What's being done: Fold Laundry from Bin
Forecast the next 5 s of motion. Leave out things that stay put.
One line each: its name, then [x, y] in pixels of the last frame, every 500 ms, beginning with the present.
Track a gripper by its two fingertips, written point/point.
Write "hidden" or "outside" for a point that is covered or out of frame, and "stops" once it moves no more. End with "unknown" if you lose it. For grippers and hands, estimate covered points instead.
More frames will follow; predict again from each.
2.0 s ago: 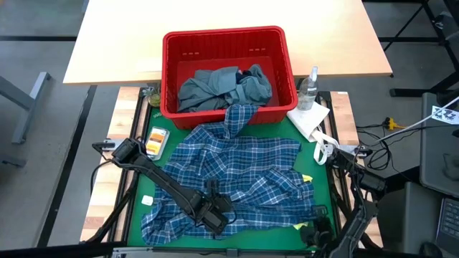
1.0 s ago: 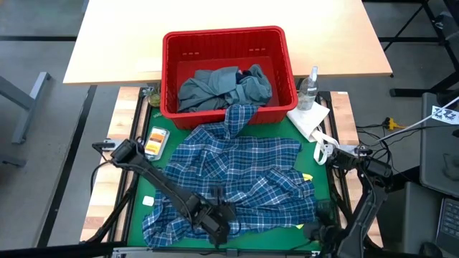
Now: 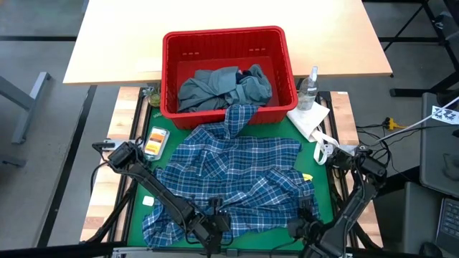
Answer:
left gripper: [212, 211]/[229, 216] [215, 212]/[224, 214] [215, 211]/[226, 214] [209, 208]/[225, 213] [198, 210]/[218, 215] [179, 218]/[199, 222] [160, 226]/[180, 228] [152, 230]/[172, 231] [153, 230]/[173, 232] [155, 230]/[171, 232] [160, 230]/[168, 230]
right gripper: [290, 219]/[308, 217] [293, 219]/[303, 218] [296, 216]/[305, 214] [291, 213]/[305, 211] [286, 213]/[304, 211] [284, 218]/[301, 215] [281, 222]/[297, 218] [279, 224]/[295, 219] stops

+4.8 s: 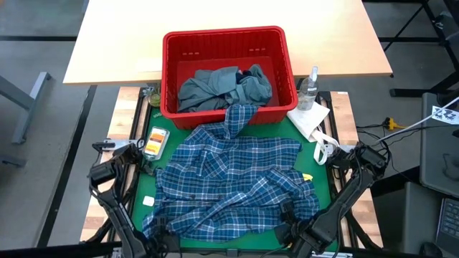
left gripper: [156, 231]/[169, 232] [164, 225]/[166, 226] [165, 211]/[167, 212] [167, 203]/[170, 205] [169, 206]/[171, 208] [161, 211]/[163, 212] [154, 215]/[156, 216] [153, 213]/[155, 214] [153, 215]/[155, 217] stops
right gripper: [278, 224]/[293, 219] [282, 222]/[290, 219] [286, 220]/[288, 219] [286, 220]/[288, 219] [287, 220]/[289, 219] [285, 217]/[287, 216] [283, 212]/[285, 212] [283, 205]/[285, 205] [285, 207]/[287, 207] [287, 213]/[289, 212] [288, 218]/[290, 217]

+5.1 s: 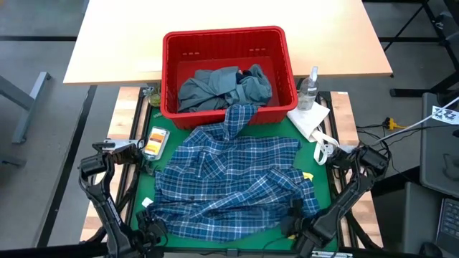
left gripper: [152, 219]/[154, 219] [150, 219]/[156, 221] [150, 221]/[163, 224] [166, 221]/[182, 226] [183, 217]/[199, 224] [195, 214]/[211, 222] [207, 211]/[222, 220] [210, 207]/[225, 216] [214, 207]/[222, 213] [217, 203]/[219, 205] [217, 204]/[219, 206]
right gripper: [291, 216]/[293, 216] [292, 218]/[296, 217] [291, 221]/[301, 218] [288, 222]/[304, 218] [287, 221]/[304, 217] [287, 221]/[304, 217] [287, 221]/[303, 217] [287, 221]/[303, 217] [287, 221]/[303, 217] [290, 219]/[301, 216] [296, 213]/[299, 212]

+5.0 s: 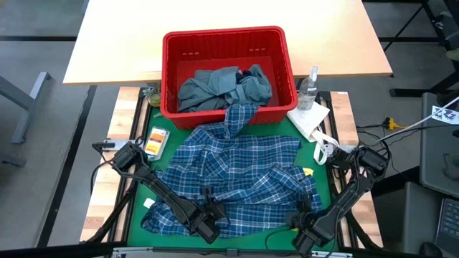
left gripper: [217, 204]/[219, 206] [209, 213]/[211, 215] [199, 218]/[208, 222] [190, 219]/[206, 225] [196, 195]/[210, 203] [224, 140]/[222, 158] [225, 135]/[222, 152] [226, 138]/[222, 155] stops
right gripper: [296, 213]/[299, 212] [299, 214]/[302, 214] [297, 217]/[306, 215] [294, 219]/[308, 216] [286, 209]/[301, 203] [278, 166]/[279, 150] [291, 152]/[292, 136] [294, 152]/[295, 137] [296, 152]/[298, 139] [298, 150]/[299, 142] [298, 147]/[298, 142]

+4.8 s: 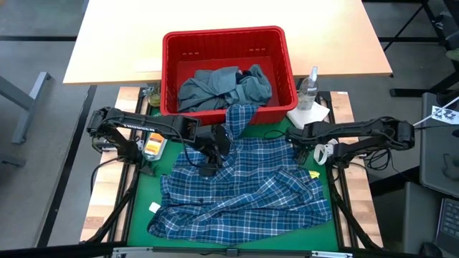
left gripper: [227, 140]/[222, 157] [227, 140]/[222, 157] [227, 140]/[222, 157] [227, 140]/[222, 157] [230, 126]/[229, 143] [230, 97]/[227, 113] [233, 102]/[226, 117] [235, 103]/[227, 118] [235, 104]/[227, 118] [231, 108]/[229, 114] [231, 109]/[230, 112]
right gripper: [298, 149]/[299, 143] [297, 144]/[297, 140] [297, 137]/[297, 134] [299, 128]/[300, 125] stops

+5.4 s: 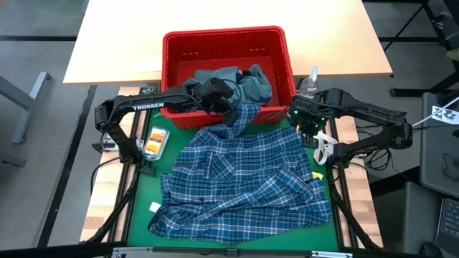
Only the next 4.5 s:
blue plaid shirt: [239, 184] [239, 183] [239, 184] [239, 187] [238, 199] [239, 205] [239, 209] stops
left gripper: [232, 107]/[232, 110] [218, 99]/[217, 102] [199, 114]/[198, 116] [191, 147]/[190, 150] [184, 184]/[184, 187] [189, 217]/[188, 220] [197, 235]/[196, 238] [189, 231]/[184, 242] [191, 243]/[183, 254] [195, 247]/[185, 257]
right gripper: [299, 128]/[300, 125] [304, 129]/[305, 126] [312, 135]/[313, 132] [317, 147]/[318, 145] [317, 176]/[317, 174] [317, 200]/[317, 197] [316, 206]/[316, 204] [315, 208]/[315, 202] [311, 219]/[311, 204] [311, 222]/[311, 206]

